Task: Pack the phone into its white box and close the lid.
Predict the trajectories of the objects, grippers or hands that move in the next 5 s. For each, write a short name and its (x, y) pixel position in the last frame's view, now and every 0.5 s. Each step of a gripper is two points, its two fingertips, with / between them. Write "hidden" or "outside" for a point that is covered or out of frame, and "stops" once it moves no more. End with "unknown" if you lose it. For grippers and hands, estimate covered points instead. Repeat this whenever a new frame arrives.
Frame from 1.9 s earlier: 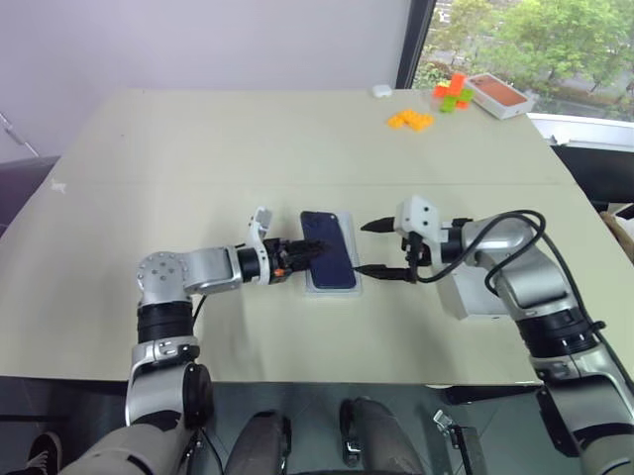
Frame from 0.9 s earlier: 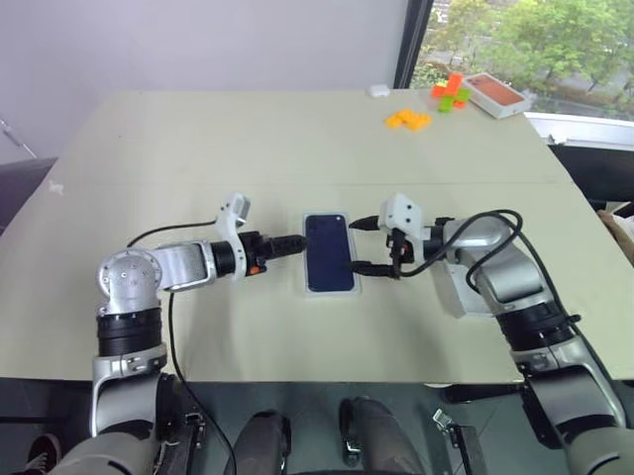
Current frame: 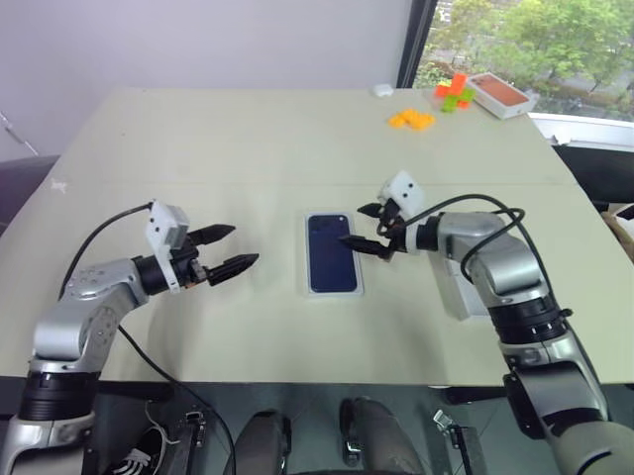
dark blue phone: (330, 253) (330, 253) (330, 253) (336, 257) (350, 266) (356, 273) stops
white phone box base: (332, 255) (332, 255) (332, 255) (337, 259) (351, 268) (357, 275) stops
left gripper: (236, 228)/(260, 255) (249, 229)/(269, 248) (274, 233)/(281, 241) (296, 243)/(295, 246) (318, 262)/(317, 265) (327, 270)/(327, 272) (322, 256)/(322, 258) (288, 232)/(297, 242) (261, 224)/(281, 251) stops
right gripper: (357, 210)/(338, 238) (367, 214)/(350, 236) (366, 233)/(359, 242) (365, 249)/(365, 251) (376, 260)/(376, 263) (381, 268)/(381, 271) (379, 263)/(379, 265) (392, 233)/(383, 245) (426, 237)/(415, 255) (431, 242)/(419, 269) (439, 261)/(437, 275)

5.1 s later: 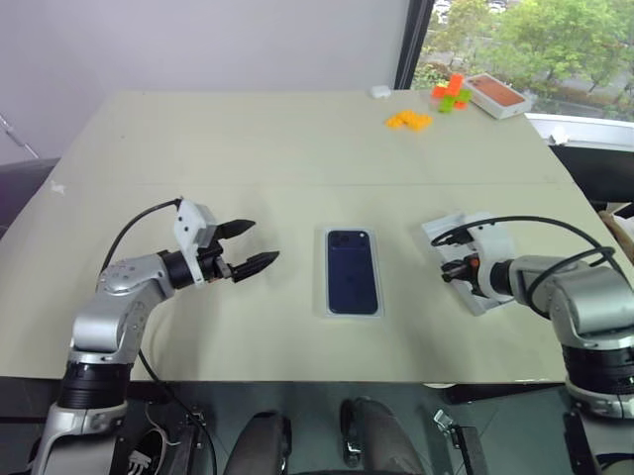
white box lid with blue phone picture: (472, 262) (371, 170) (325, 205) (327, 221) (315, 239) (308, 254) (313, 253) (318, 253) (323, 256) (331, 260) (332, 261)
left gripper: (257, 223)/(280, 252) (251, 213)/(275, 241) (242, 208)/(268, 235) (240, 209)/(268, 234) (243, 210)/(270, 236) (249, 219)/(275, 245) (270, 234)/(283, 246) (299, 228)/(299, 231) (320, 234)/(319, 237) (338, 239)/(337, 241) (329, 242)/(328, 245)
right gripper: (441, 266)/(442, 276) (356, 171)/(359, 175) (314, 194)/(319, 199) (315, 206)/(320, 211) (304, 218)/(309, 223) (297, 232)/(303, 237) (305, 231)/(310, 237) (311, 232)/(316, 237) (347, 220)/(340, 233) (391, 207)/(368, 228) (393, 217)/(374, 234)

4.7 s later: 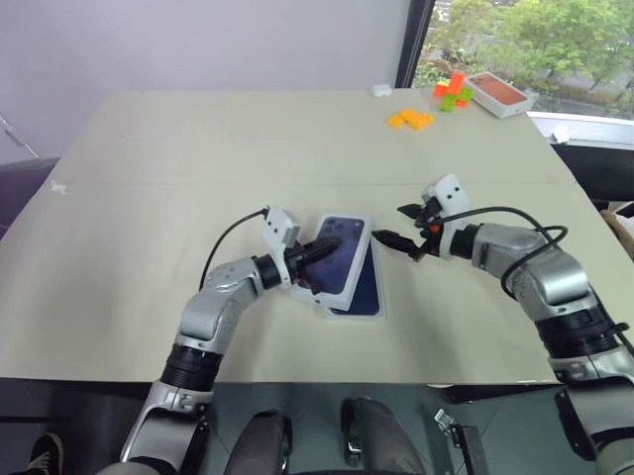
white box lid with blue phone picture: (332, 261) (332, 261) (332, 261) (340, 261) (347, 263) (352, 265) (351, 266) (357, 267) stops
left gripper: (342, 239)/(341, 242) (320, 244)/(319, 247) (298, 249)/(297, 252) (315, 258)/(314, 261) (319, 260)/(318, 263) (322, 260)/(321, 263) (323, 258)/(323, 261) (329, 255)/(328, 258) (331, 251)/(330, 254) (335, 237)/(334, 239) (335, 236)/(334, 238)
right gripper: (397, 209)/(371, 233) (391, 222)/(377, 236) (384, 236)/(383, 238) (372, 248)/(372, 251) (376, 255)/(376, 258) (379, 261)/(379, 264) (381, 260)/(381, 263) (387, 256)/(387, 259) (388, 246)/(388, 249) (382, 233)/(382, 236) (376, 237)/(376, 240)

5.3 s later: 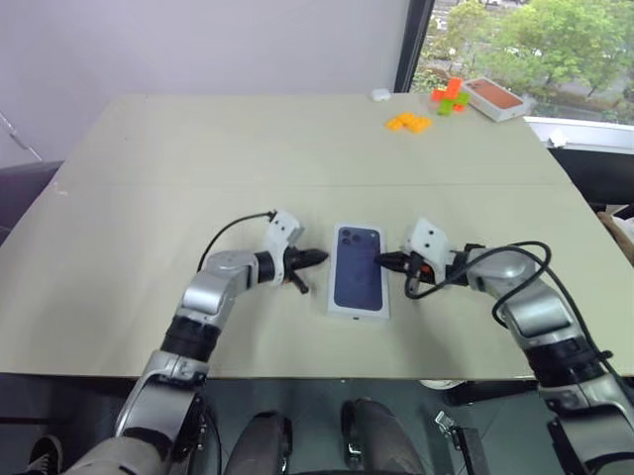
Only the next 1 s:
left gripper: (329, 253)/(328, 256) (335, 277)/(335, 279) (251, 219)/(271, 242)
right gripper: (374, 257)/(374, 260) (371, 289)/(371, 292) (386, 226)/(375, 256)

